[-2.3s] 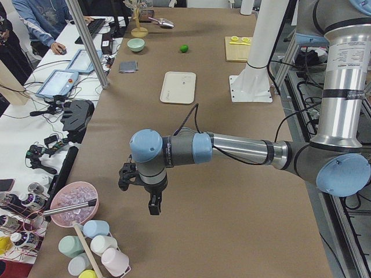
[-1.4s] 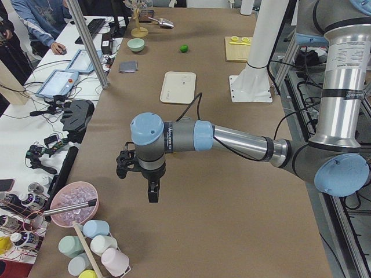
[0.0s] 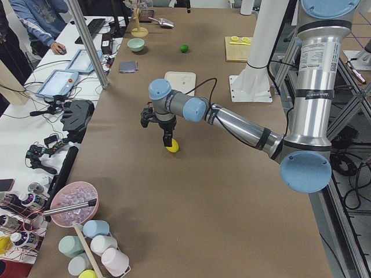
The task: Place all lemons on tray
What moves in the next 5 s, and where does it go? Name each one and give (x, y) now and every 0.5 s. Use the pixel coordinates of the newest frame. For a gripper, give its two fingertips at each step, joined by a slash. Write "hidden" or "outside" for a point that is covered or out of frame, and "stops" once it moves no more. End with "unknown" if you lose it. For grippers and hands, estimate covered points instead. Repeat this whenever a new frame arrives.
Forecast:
robot's left gripper: (170, 147)/(172, 131) (174, 147)/(175, 132) (172, 146)/(172, 132) (167, 146)/(168, 133) (162, 151)/(164, 138) (161, 150)/(163, 137) (164, 152)/(165, 138) (169, 153)/(170, 140) (172, 152)/(172, 139) stops
robot's right gripper: (189, 11)/(187, 5) (188, 31)/(186, 25) (180, 39)/(178, 33) (178, 41)/(176, 34) (176, 42)/(175, 35) (182, 43)/(181, 36) (191, 46)/(190, 39) (190, 48)/(189, 42) (188, 49)/(186, 42) (186, 51)/(185, 44) (185, 50)/(184, 46)

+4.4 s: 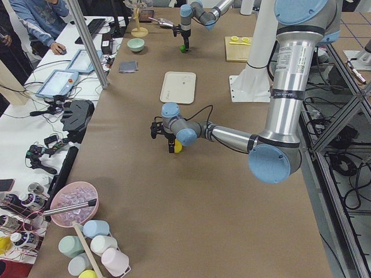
yellow lemon: (176, 146) (177, 142) (178, 137) (177, 124) (174, 104) (171, 83) (177, 86) (182, 92) stops
green lime: (184, 49) (182, 44) (181, 40) hidden hidden hidden hidden hidden hidden hidden hidden
robot's left gripper: (172, 152)/(172, 139) (172, 151)/(172, 139) (175, 147)/(175, 136) (172, 124)/(171, 113) (162, 84)/(161, 75) (166, 83)/(165, 75) (174, 95)/(172, 88) (181, 97)/(179, 90) stops
robot's right gripper: (187, 50)/(185, 43) (185, 51)/(184, 47) (184, 46)/(183, 43) (178, 33)/(178, 30) (168, 29)/(168, 25) (166, 51)/(167, 47) (172, 68)/(173, 63) (182, 74)/(183, 69) (185, 76)/(186, 71) (186, 77)/(186, 72) (185, 77)/(186, 68)

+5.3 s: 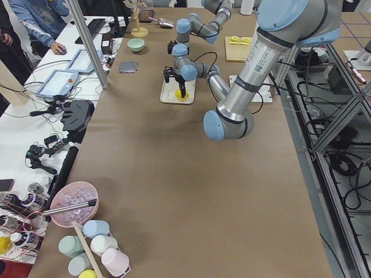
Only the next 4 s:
robot's left gripper: (183, 98)/(181, 88) (173, 98)/(173, 87) (155, 127)/(158, 114) (149, 159)/(154, 144) (154, 181)/(159, 163) (162, 204)/(167, 183) (163, 230)/(166, 206) (163, 238)/(166, 213) (162, 239)/(167, 214)
robot's right gripper: (183, 71)/(184, 63) (182, 41)/(182, 34) (179, 19)/(178, 12) (176, 7)/(174, 1) outside outside outside outside outside

